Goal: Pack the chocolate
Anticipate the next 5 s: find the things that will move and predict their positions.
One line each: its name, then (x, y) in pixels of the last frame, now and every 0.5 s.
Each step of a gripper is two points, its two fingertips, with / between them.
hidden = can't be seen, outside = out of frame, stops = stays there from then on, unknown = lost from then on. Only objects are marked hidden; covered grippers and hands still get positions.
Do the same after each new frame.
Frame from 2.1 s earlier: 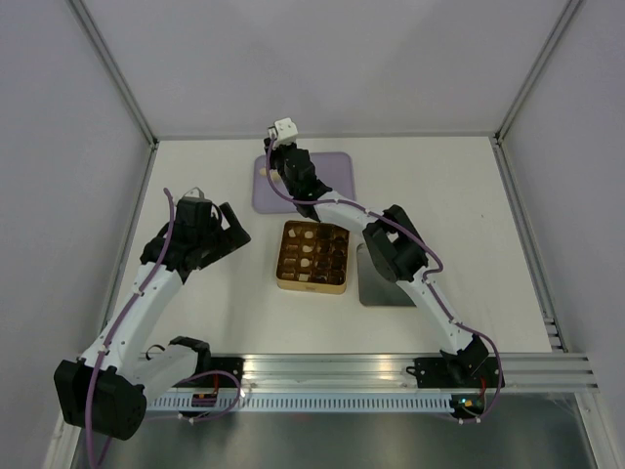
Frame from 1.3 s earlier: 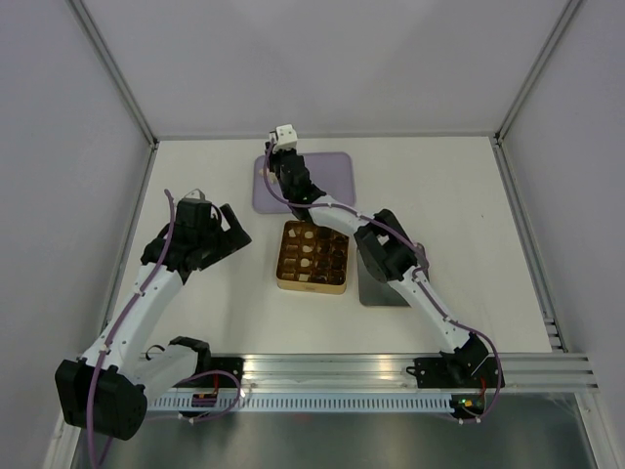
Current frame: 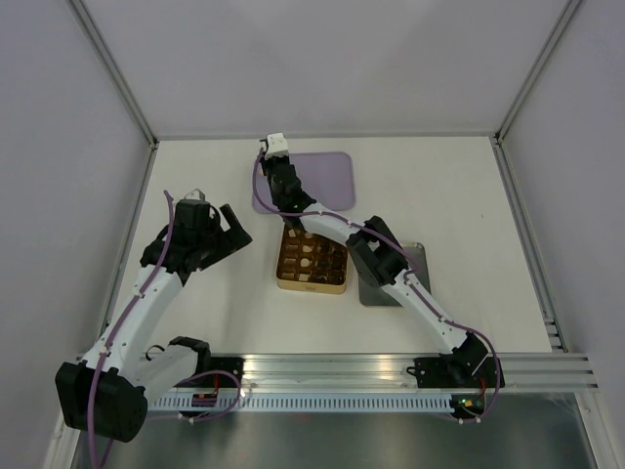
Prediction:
white chocolate piece: hidden hidden hidden (291, 212) (291, 229) (291, 242) (290, 246) stops
small white-tipped tongs: (268, 162) (277, 174) (286, 185) (292, 198) (291, 214) (290, 227) stops
robot's left gripper: (221, 255)/(249, 238) (221, 254)/(249, 238) (223, 255)/(252, 239) (226, 254)/(254, 239) (228, 259)/(256, 244) (229, 262)/(257, 247) stops
robot's right gripper: (267, 146)/(273, 144) (279, 156)/(285, 154) (290, 161)/(296, 158) (283, 190)/(288, 185) (280, 212)/(285, 207) (282, 212)/(287, 207) (280, 218)/(285, 214) (280, 216)/(285, 212) stops

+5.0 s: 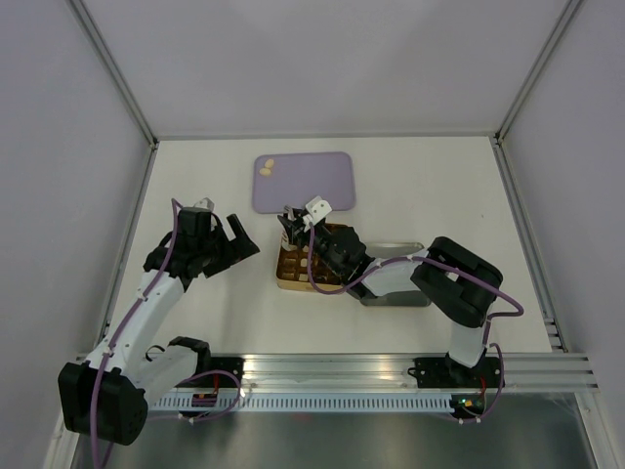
small white-tipped tongs: (288, 228) (289, 227) (278, 200) (262, 167) (257, 152) (265, 157) (264, 157) (264, 157) (266, 158) (272, 159) (275, 158)
robot's right gripper: (278, 215)/(287, 208) (279, 215)/(287, 208) (272, 187)/(279, 182) (256, 141)/(263, 137) (251, 139)/(260, 135) (259, 141)/(267, 138) (255, 144)/(263, 141) (255, 145)/(261, 142) (261, 150)/(266, 147) (271, 162)/(275, 160) (272, 154)/(277, 151)

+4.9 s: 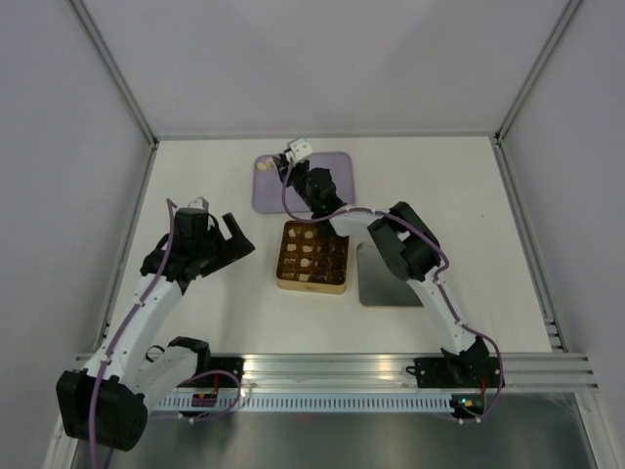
white chocolate piece: (262, 167) (262, 167) (262, 167) (262, 167) (262, 167) (260, 166) (265, 168) (276, 173) (282, 200) (288, 230) (288, 245)
small white-tipped tongs: (277, 160) (266, 145) (262, 156) (261, 157) (261, 158) (261, 157) (270, 160) (282, 165) (292, 190) (301, 218) (297, 232)
robot's right gripper: (274, 158)/(278, 155) (259, 136)/(267, 131) (255, 146)/(262, 142) (255, 148)/(262, 143) (254, 147)/(262, 143) (255, 146)/(261, 143) (266, 158)/(271, 155) (277, 161)/(282, 157) (296, 173)/(302, 169) (289, 215)/(294, 210) (288, 233)/(293, 229)

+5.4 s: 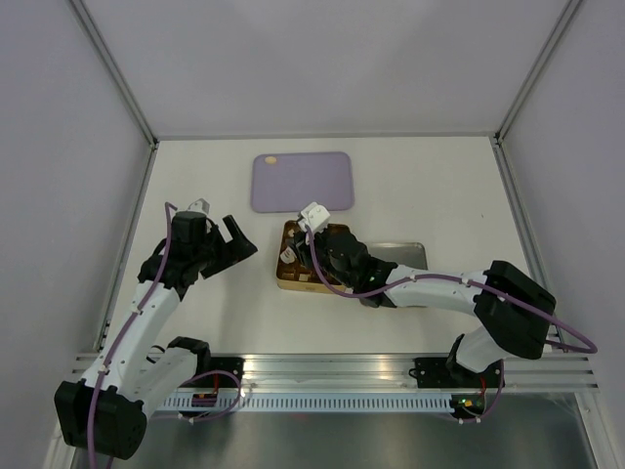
small white-tipped tongs: (294, 243) (293, 244) (293, 245) (292, 246) (292, 245) (292, 243) (289, 240) (285, 240) (283, 240) stops
robot's right gripper: (287, 239)/(292, 235) (287, 241)/(292, 236) (286, 245)/(291, 240) (288, 249)/(293, 244) (287, 251)/(294, 243) (285, 248)/(293, 239) (281, 236)/(288, 229) (281, 241)/(287, 235) (276, 242)/(285, 233) (271, 241)/(285, 227) (270, 236)/(283, 223)

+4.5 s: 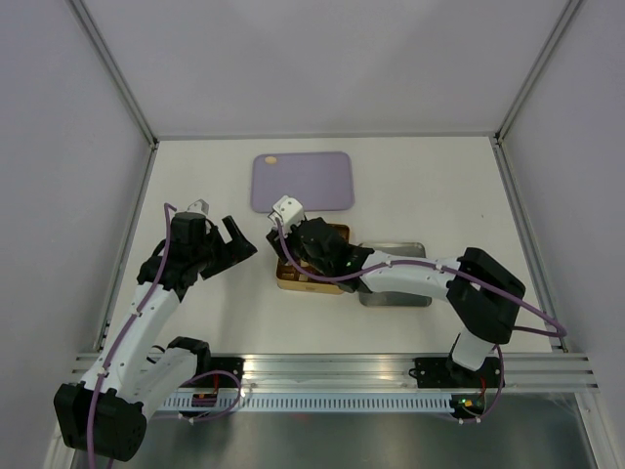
small white-tipped tongs: (280, 240) (280, 237) (281, 235) (282, 235) (282, 233) (282, 231) (280, 187) (274, 151) stops
robot's right gripper: (270, 241)/(285, 227) (271, 233)/(282, 222) (272, 232)/(277, 227) (273, 226)/(278, 221) (273, 227)/(279, 221) (274, 225)/(279, 220) (270, 192)/(276, 187) (266, 141)/(272, 137) (264, 131)/(270, 127) (268, 135)/(274, 132) (268, 135)/(273, 133)

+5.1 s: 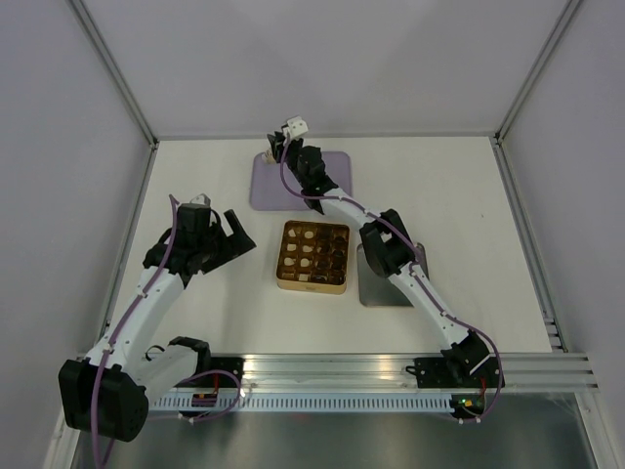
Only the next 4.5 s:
oval white chocolate piece: (269, 158) (275, 168) (286, 184) stops
small white-tipped tongs: (272, 148) (281, 151) (294, 150) (282, 154) (279, 156) (279, 159) (278, 162) (276, 162) (273, 160) (271, 158)
robot's right gripper: (268, 136)/(273, 134) (276, 142)/(281, 139) (283, 134)/(288, 131) (271, 144)/(275, 140) (266, 150)/(269, 146) (266, 151)/(270, 147) (264, 155)/(267, 150) (264, 157)/(268, 151) (261, 154)/(265, 147) (258, 154)/(260, 146)

